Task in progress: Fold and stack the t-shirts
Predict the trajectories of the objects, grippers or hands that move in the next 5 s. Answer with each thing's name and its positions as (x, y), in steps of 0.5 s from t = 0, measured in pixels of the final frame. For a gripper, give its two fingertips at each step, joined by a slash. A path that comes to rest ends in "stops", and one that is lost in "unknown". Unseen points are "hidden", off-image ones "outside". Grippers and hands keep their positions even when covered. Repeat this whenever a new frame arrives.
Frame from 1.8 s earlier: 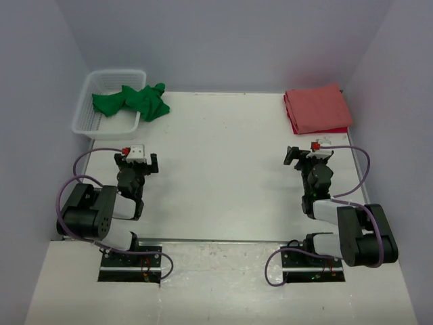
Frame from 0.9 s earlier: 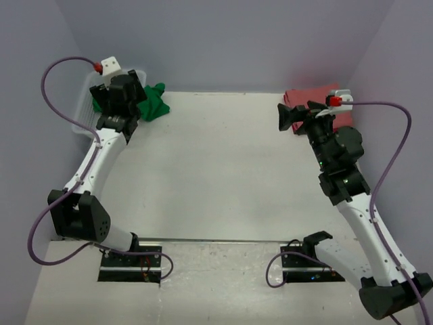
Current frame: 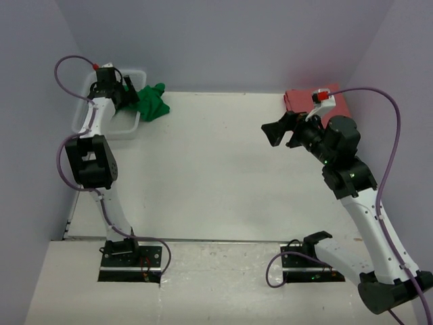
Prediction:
green t-shirt: (134, 102) (135, 103) (137, 81) (158, 103) (192, 160) (202, 176) (202, 176) (202, 176) (202, 175) (204, 172) (212, 169)
robot's left gripper: (118, 107)/(136, 100) (137, 103)/(140, 102) (141, 78)/(141, 78) (135, 30)/(135, 30) (190, 127)/(196, 127) (190, 122)/(207, 121) (163, 136)/(179, 134) (164, 150)/(181, 149) (183, 185)/(198, 186) (199, 214)/(209, 216) (197, 214)/(200, 214)
robot's right gripper: (263, 125)/(285, 122) (264, 125)/(286, 121) (253, 141)/(273, 138) (263, 136)/(287, 137) (249, 144)/(272, 141) (220, 186)/(236, 180) (206, 187)/(216, 183) (206, 189)/(206, 189) (204, 163)/(204, 163) (219, 152)/(219, 152) (223, 155)/(223, 155)

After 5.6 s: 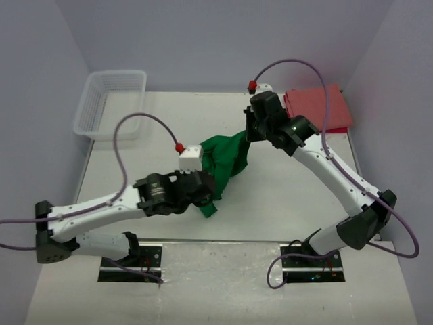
green t-shirt: (221, 166) (222, 173) (223, 181) (225, 185) (214, 180) (208, 179) (203, 177) stops
robot's left gripper: (201, 187)/(201, 187) (147, 153)/(147, 153) (120, 136)/(120, 136) (162, 164)/(162, 164) (136, 149)/(136, 149) (129, 147)/(129, 147) (133, 147)/(133, 147) (134, 147)/(134, 147) stops
robot's right gripper: (248, 131)/(248, 131) (304, 111)/(304, 111) (316, 134)/(316, 134) (270, 144)/(270, 144) (264, 138)/(264, 138) (251, 130)/(262, 130) (259, 155)/(265, 156) (253, 173)/(261, 175) (250, 175)/(258, 176) (251, 182)/(258, 183) (245, 185)/(251, 185)

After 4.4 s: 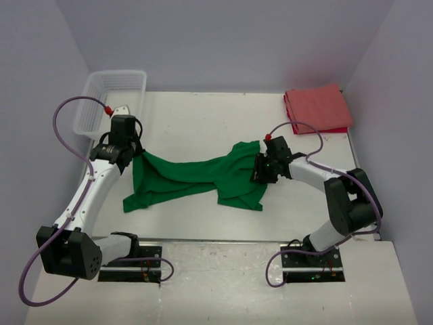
green t-shirt: (202, 177) (202, 178) (202, 178) (202, 178) (202, 178) (202, 178) (202, 178) (204, 174) (205, 159) (230, 151) (232, 176)
robot's left gripper: (135, 148)/(135, 148) (135, 148)/(135, 148) (136, 150)/(136, 150) (136, 151)/(136, 151) (136, 151)/(136, 151) (136, 150)/(136, 150) (136, 150)/(136, 150) (134, 147)/(134, 147) (122, 130)/(122, 130) (95, 119)/(95, 119) (102, 115)/(102, 115)
robot's right gripper: (251, 179)/(259, 181) (247, 184)/(253, 185) (245, 184)/(251, 184) (245, 185)/(251, 185) (246, 184)/(253, 184) (248, 184)/(255, 185) (254, 182)/(254, 182) (267, 140)/(267, 140) (295, 101)/(295, 101) (358, 90)/(358, 90) (351, 99)/(351, 99)

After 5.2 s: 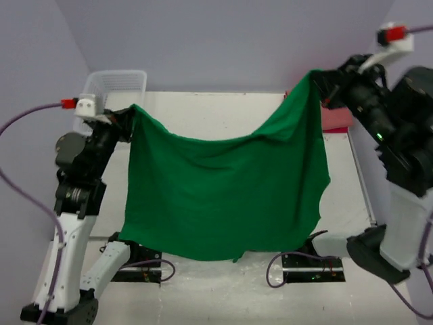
green t-shirt: (227, 187) (218, 143) (219, 134) stops
robot's left gripper: (132, 107)/(132, 107) (148, 100)/(148, 100) (157, 105)/(157, 105) (158, 104)/(159, 104) (136, 108)/(157, 101) (144, 147)/(160, 140) (143, 147)/(160, 140) (143, 146)/(159, 138) (142, 145)/(159, 138) (145, 148)/(162, 141) (146, 149)/(163, 142)
robot's right gripper: (312, 71)/(312, 71) (273, 64)/(273, 64) (261, 74)/(261, 74) (263, 80)/(263, 80) (261, 95)/(280, 99) (265, 158)/(279, 163) (267, 168)/(278, 174) (268, 171)/(277, 178) (267, 171)/(276, 177) (268, 172)/(275, 177) (271, 177)/(271, 178)

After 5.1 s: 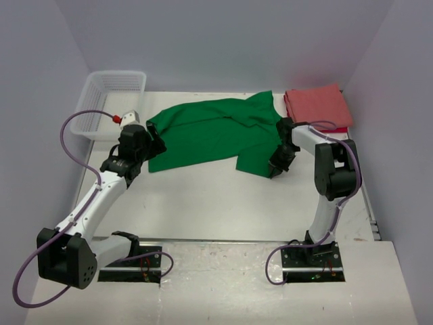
green t-shirt: (219, 133) (218, 135) (217, 135) (217, 136) (217, 136) (217, 136) (217, 137) (218, 139) (217, 143) (229, 130) (221, 132)
robot's left gripper: (146, 149)/(163, 142) (151, 167)/(170, 159) (143, 178)/(158, 169) (143, 172)/(153, 166) (141, 165)/(144, 163) (142, 168)/(152, 161) (146, 168)/(150, 165) (147, 168)/(147, 168) (140, 132)/(140, 132) (103, 51)/(103, 51) (143, 56)/(143, 56)
robot's right gripper: (271, 177)/(271, 178) (262, 179)/(262, 179) (261, 172)/(261, 172) (262, 174)/(262, 174) (262, 173)/(262, 173) (263, 173)/(263, 173) (263, 174)/(263, 174) (274, 172)/(274, 172) (295, 142)/(295, 142) (355, 83)/(355, 83) (291, 28)/(291, 28)

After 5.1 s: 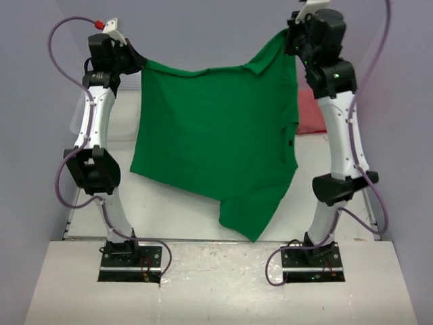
green t-shirt: (220, 132) (240, 75) (226, 98) (251, 147) (224, 161) (240, 86) (232, 94) (217, 174) (204, 193) (204, 142) (224, 62)
robot's left gripper: (145, 59)/(145, 59) (151, 42)/(151, 42) (148, 59)/(148, 59) (116, 80)/(116, 80) (132, 40)/(132, 40) (139, 22)/(139, 22) (147, 79)/(147, 79) (144, 169)/(144, 169) (142, 186)/(142, 186) (154, 89)/(154, 89) (147, 20)/(147, 20)
robot's right gripper: (288, 31)/(288, 31) (299, 16)/(299, 16) (296, 61)/(296, 61) (400, 101)/(400, 101) (359, 45)/(359, 45) (300, 18)/(300, 18) (297, 94)/(297, 94) (288, 203)/(288, 203) (291, 214)/(291, 214) (266, 99)/(266, 99) (297, 27)/(297, 27)

